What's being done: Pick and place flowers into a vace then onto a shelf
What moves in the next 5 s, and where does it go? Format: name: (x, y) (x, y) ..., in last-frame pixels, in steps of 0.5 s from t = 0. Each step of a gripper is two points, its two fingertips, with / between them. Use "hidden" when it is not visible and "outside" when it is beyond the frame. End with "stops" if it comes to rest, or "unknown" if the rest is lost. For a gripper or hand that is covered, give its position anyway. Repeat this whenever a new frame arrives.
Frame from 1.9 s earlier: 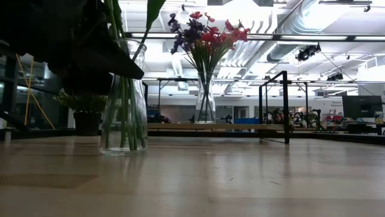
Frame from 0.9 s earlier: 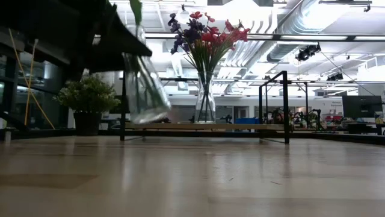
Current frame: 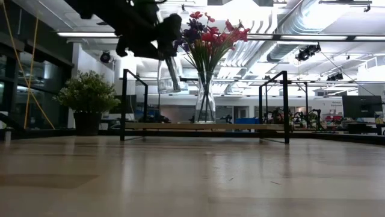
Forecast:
glass vase with tulips: (165, 55) (165, 61) (165, 67) (167, 71) (173, 75) (172, 81) (178, 84) stops
robot's left gripper: (165, 48)/(176, 45) (161, 63)/(172, 60) (163, 70)/(174, 69) (166, 72)/(177, 71) (172, 78)/(183, 76) (170, 77)/(181, 75) (180, 83)/(191, 82) (180, 85)/(192, 84) (179, 88)/(195, 85) (179, 88)/(195, 85) (176, 84)/(194, 82)

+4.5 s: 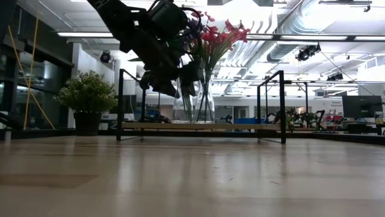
robot's left gripper: (179, 88)/(195, 85) (176, 84)/(194, 82) (174, 78)/(193, 75) (177, 72)/(197, 67) (174, 56)/(194, 49) (179, 10)/outside outside outside outside (89, 8)/outside (87, 21)/(96, 0)

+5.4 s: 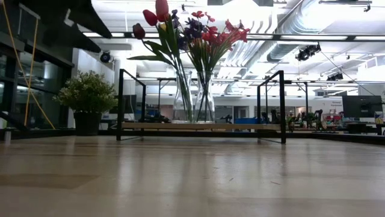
robot's left gripper: (102, 41)/(115, 26) (106, 49)/(118, 34) (99, 56)/(110, 41) (92, 58)/(102, 44) (88, 57)/(97, 43) (83, 59)/(92, 45) (85, 75)/(94, 60) (89, 74)/(97, 58) stops
robot's right gripper: outside outside outside outside outside outside/(326, 1) outside/(320, 6) outside/(315, 8) outside/(312, 25) (320, 15)/(301, 38) (314, 20)/(296, 42)

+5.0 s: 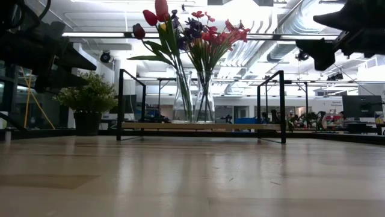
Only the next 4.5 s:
robot's left gripper: (88, 74)/(97, 59) (93, 72)/(100, 58) (96, 71)/(98, 56) (99, 66)/(96, 48) (99, 69)/(97, 53) stops
robot's right gripper: (314, 20)/(296, 42) (314, 19)/(295, 40) (324, 17)/(299, 40) (337, 15)/(305, 37) stops

